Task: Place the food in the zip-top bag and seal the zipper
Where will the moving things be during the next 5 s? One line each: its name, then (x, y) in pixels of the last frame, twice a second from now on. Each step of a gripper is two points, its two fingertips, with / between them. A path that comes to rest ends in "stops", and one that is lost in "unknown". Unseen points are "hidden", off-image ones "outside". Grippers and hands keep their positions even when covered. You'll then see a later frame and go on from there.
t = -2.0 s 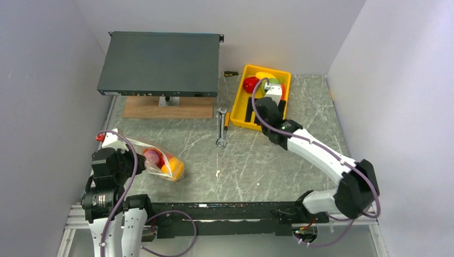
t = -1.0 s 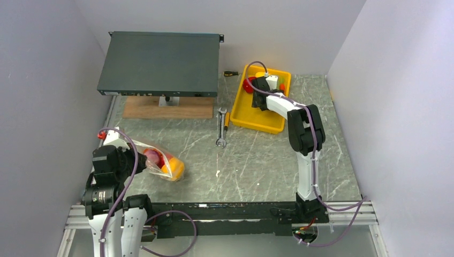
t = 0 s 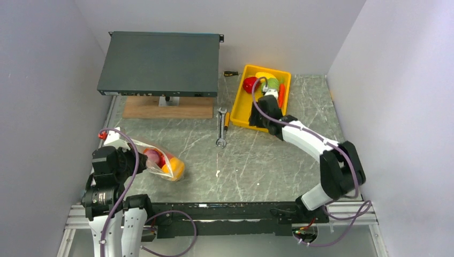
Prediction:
orange fruit: hidden (205, 149) (165, 153) (155, 158) (160, 156) stops
robot's right gripper: (250, 120)/(260, 121) (206, 167)/(212, 159) (164, 162)/(171, 154) (157, 167)/(166, 159) (150, 168)/(166, 153) (176, 159)/(191, 143) (231, 133)/(253, 128) (246, 107)/(265, 113) (251, 98)/(258, 113) (252, 85)/(253, 101) (252, 80)/(252, 95)

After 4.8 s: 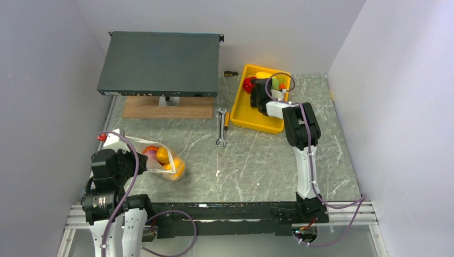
red bell pepper: (250, 84) (251, 87) (253, 94) (259, 94) (235, 123) (199, 152) (169, 151) (156, 152) (156, 154) (157, 155) (159, 157)
robot's right gripper: (252, 81)/(252, 97) (251, 83)/(251, 94) (251, 95)/(253, 105) (258, 93)/(264, 101) (235, 120)/(246, 121) (200, 164)/(212, 155) (166, 153)/(179, 142) (155, 162)/(169, 150) (153, 167)/(168, 157) (160, 170)/(178, 156) (158, 170)/(177, 154)

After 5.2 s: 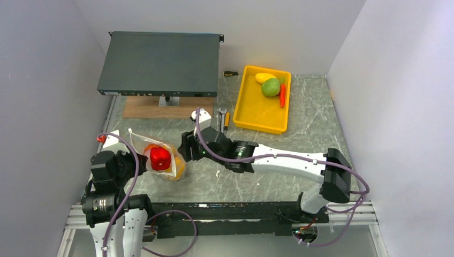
orange fruit: (164, 153) (164, 153) (155, 151) (151, 150) (150, 149) (161, 152) stops
yellow-orange bell pepper: (175, 168) (175, 168) (166, 170) (166, 174) (168, 178) (179, 177) stops
robot's right gripper: (178, 150)/(189, 145) (169, 159)/(177, 155) (172, 158)/(172, 158) (177, 152)/(177, 152) (175, 151)/(175, 151) (177, 155)/(187, 147) (221, 109)/(238, 106) (249, 91)/(264, 87) (253, 89)/(265, 81) (254, 84)/(266, 75) (256, 82)/(268, 72)

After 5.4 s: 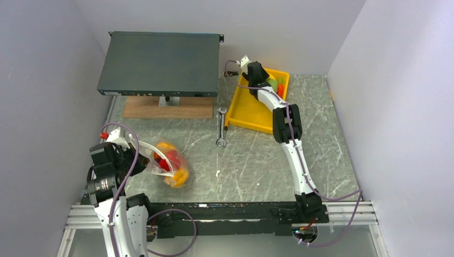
yellow oblong fruit: (265, 77) hidden (226, 144) (205, 161) (162, 151) (148, 142) (148, 137) (151, 148) (152, 151) stops
green cabbage: (269, 87) (268, 101) (269, 97) stops
robot's right gripper: (258, 79)/(265, 73) (257, 75)/(266, 71) (238, 114)/(247, 112) (200, 162)/(207, 154) (157, 152)/(164, 142) (141, 143)/(150, 134) (141, 137)/(149, 129) (140, 146)/(155, 133) (160, 133)/(177, 119) (165, 161)/(174, 153) (192, 129)/(202, 123)

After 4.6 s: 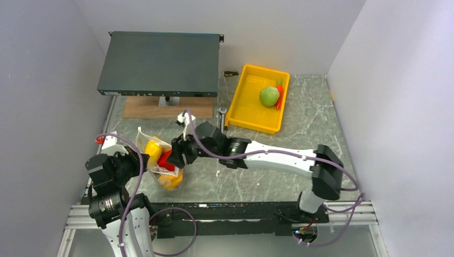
green cabbage: (269, 96) (269, 96) (269, 96) (269, 96) hidden (260, 95) (265, 93) (262, 94) (252, 103) stops
robot's right gripper: (166, 159)/(175, 151) (208, 120)/(221, 117) (266, 113)/(278, 114) (276, 102)/(281, 101) (277, 92)/(283, 91) (265, 85)/(274, 84) (274, 84)/(286, 84) (265, 84)/(273, 85) (253, 89)/(261, 93) (270, 82)/(283, 83) (272, 94)/(280, 93)

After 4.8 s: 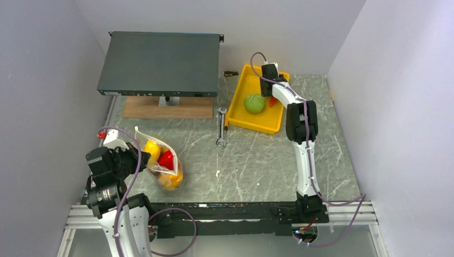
orange fruit: (163, 151) (163, 151) (164, 151) (165, 150) (162, 149) (155, 149) (155, 141) hidden hidden (155, 141) (155, 142)
toy carrot: (275, 93) (274, 95) (265, 84) (232, 144) (200, 165) (182, 162) (202, 171) (174, 148) (151, 138) (155, 150) (152, 150)
robot's right gripper: (269, 95)/(281, 94) (272, 96)/(278, 95) (260, 83)/(267, 84) (225, 144)/(231, 143) (195, 179)/(199, 173) (170, 161)/(176, 156) (208, 177)/(214, 172) (180, 149)/(186, 144) (148, 144)/(154, 138) (156, 159)/(161, 153) (152, 163)/(160, 152)

